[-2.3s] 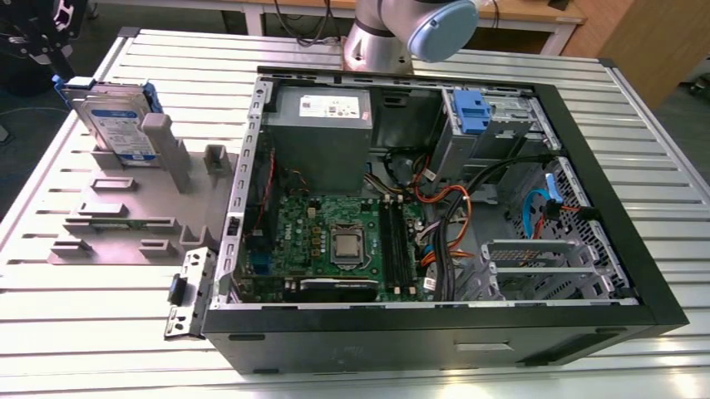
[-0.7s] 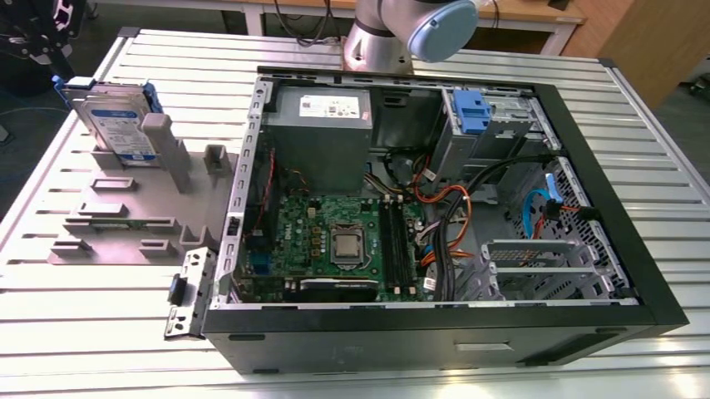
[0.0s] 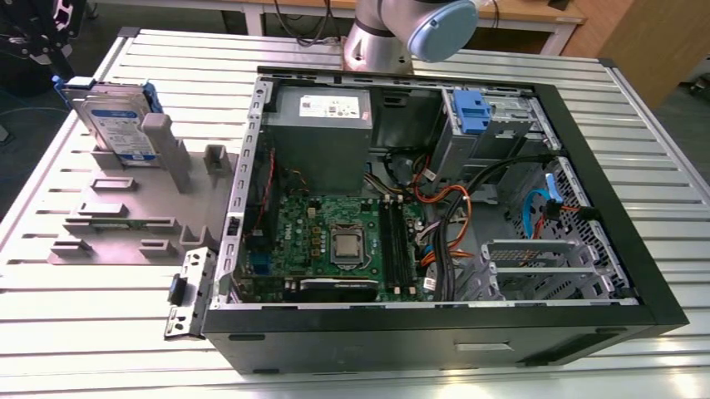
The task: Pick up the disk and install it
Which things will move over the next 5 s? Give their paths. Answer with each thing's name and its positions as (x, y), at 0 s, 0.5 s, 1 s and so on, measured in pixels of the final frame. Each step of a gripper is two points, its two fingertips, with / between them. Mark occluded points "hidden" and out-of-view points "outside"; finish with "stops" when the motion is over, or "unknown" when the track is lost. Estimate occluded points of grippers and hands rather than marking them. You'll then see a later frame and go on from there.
gripper: (69, 75)/(68, 76) (69, 75)/(68, 76) (69, 75)/(68, 76) (69, 75)/(68, 76) (69, 75)/(68, 76) (69, 76)/(68, 76) (70, 76)/(70, 76) (76, 74)/(69, 78) (82, 71)/(64, 84) stops

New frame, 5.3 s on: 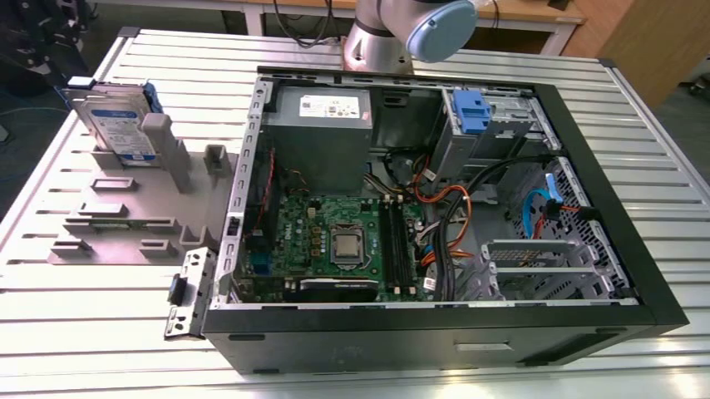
gripper: (82, 71)/(63, 85) (81, 72)/(64, 87) (83, 74)/(66, 89) (84, 73)/(65, 91) (85, 73)/(68, 91) (87, 72)/(71, 90) (87, 74)/(72, 93) (89, 78)/(75, 97) (91, 83)/(78, 102) (92, 88)/(80, 107) (94, 95)/(85, 110)

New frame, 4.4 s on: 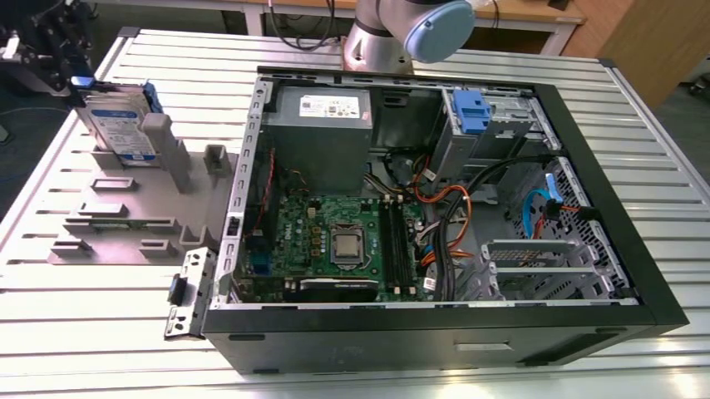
gripper: (92, 87)/(79, 106) (94, 93)/(83, 110) (95, 98)/(86, 113) stops

